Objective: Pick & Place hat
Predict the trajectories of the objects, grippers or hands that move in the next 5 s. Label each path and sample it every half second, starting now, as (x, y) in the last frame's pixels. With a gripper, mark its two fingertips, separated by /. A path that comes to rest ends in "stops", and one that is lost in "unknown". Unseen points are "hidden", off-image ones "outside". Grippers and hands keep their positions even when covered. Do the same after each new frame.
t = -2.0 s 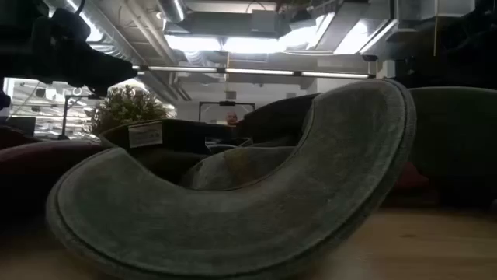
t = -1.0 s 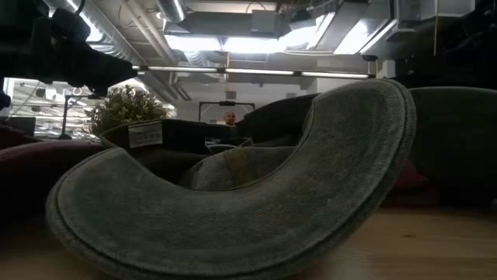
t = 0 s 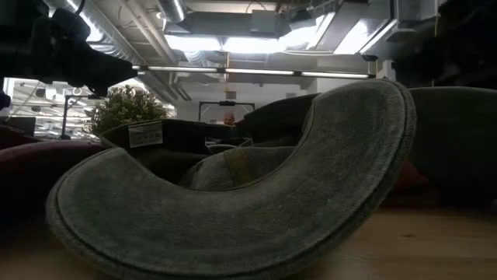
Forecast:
robot's right gripper: (427, 48)/(394, 69) outside/(358, 23) outside/(303, 11) outside/(294, 15) (278, 18)/(280, 59) (280, 77)/(283, 88) (277, 114)/(277, 115) (283, 139)/(290, 133) (285, 151)/(290, 146) (289, 148)/(289, 148) (287, 110)/(287, 110)

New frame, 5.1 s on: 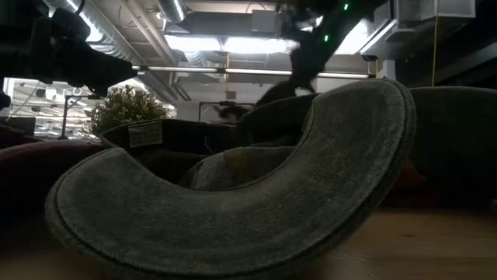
dark red baseball cap: (268, 118) (285, 60) (276, 16) (270, 8) (260, 7) (253, 6) (251, 5) (253, 3) (253, 4) (228, 10) (187, 30)
robot's left gripper: (138, 75)/(133, 69) (138, 75)/(133, 69) (138, 75)/(133, 69) (140, 55)/(137, 41) (136, 5)/outside outside outside outside outside outside outside
robot's right gripper: (284, 94)/(284, 94) (277, 4)/(277, 4) outside outside outside outside outside outside outside outside outside

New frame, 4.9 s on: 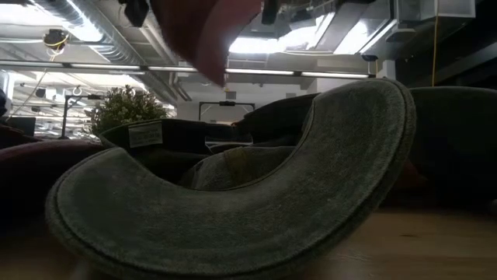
dark red baseball cap: (204, 23) (116, 59) (132, 47) (179, 43) (204, 37) (211, 33) (216, 32) (218, 31) (223, 31) (227, 28) (228, 28)
robot's left gripper: outside outside outside (188, 3)/(188, 0) outside outside outside outside outside outside outside
robot's right gripper: outside outside outside outside/(234, 7) outside/(231, 18) (216, 6)/(225, 27) (217, 5)/(219, 14) outside/(218, 1) outside outside outside

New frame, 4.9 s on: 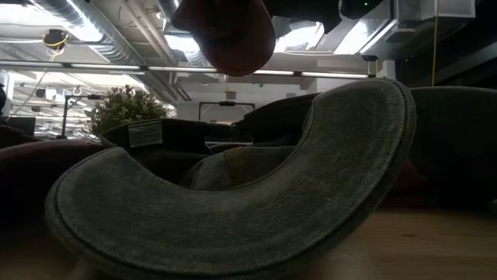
dark red baseball cap: (228, 27) (228, 29) (229, 27) (222, 30) (181, 51) (188, 52) (192, 75) (200, 82) (207, 83) (212, 78) (218, 77)
robot's left gripper: outside outside outside outside (188, 7)/(188, 7) (188, 9)/(188, 9) (196, 37)/(196, 37) (209, 42)/(209, 41) (211, 44)/(211, 44) (216, 36)/(216, 36) (230, 30)/(231, 30)
robot's right gripper: outside outside outside outside outside outside outside (228, 6)/(234, 11) (226, 9)/(237, 19) (226, 11)/(237, 21) (229, 18)/(241, 27)

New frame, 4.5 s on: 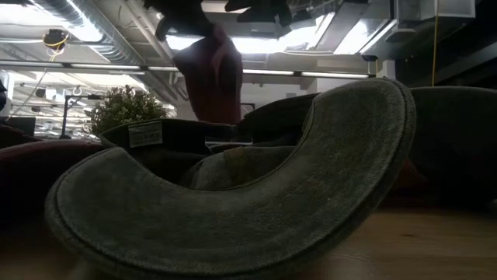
dark red baseball cap: (212, 78) (218, 77) (224, 76) (231, 75) (237, 78) (286, 81) (322, 79) (331, 93) (341, 106) hidden hidden
robot's left gripper: (216, 36)/(216, 36) (230, 30)/(231, 30) (231, 28)/(231, 28) (229, 31)/(230, 30) (225, 25)/(234, 20) (218, 13)/(227, 7) (215, 19)/(224, 13) stops
robot's right gripper: (226, 11)/(237, 21) (229, 18)/(241, 27) (239, 39)/(248, 44) (243, 41)/(244, 41) (255, 49)/(255, 49) (293, 48)/(293, 48) (326, 45)/(326, 45) (345, 68)/(345, 68) (350, 79)/(350, 79) (351, 85)/(351, 85) (353, 102)/(353, 102)

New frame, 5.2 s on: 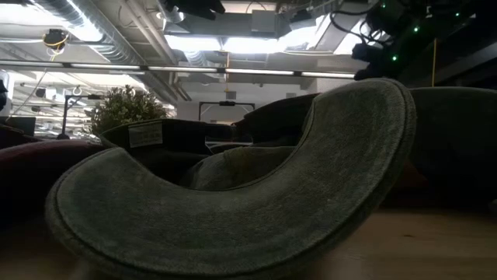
robot's right gripper: (354, 106)/(354, 106) (355, 109)/(355, 109) (358, 111)/(358, 111) (358, 112)/(358, 112) (362, 115)/(362, 115) (369, 115)/(372, 113) (366, 118)/(377, 115) (361, 108)/(373, 107) (359, 100)/(370, 101) (356, 98)/(368, 98) (354, 97)/(366, 99)

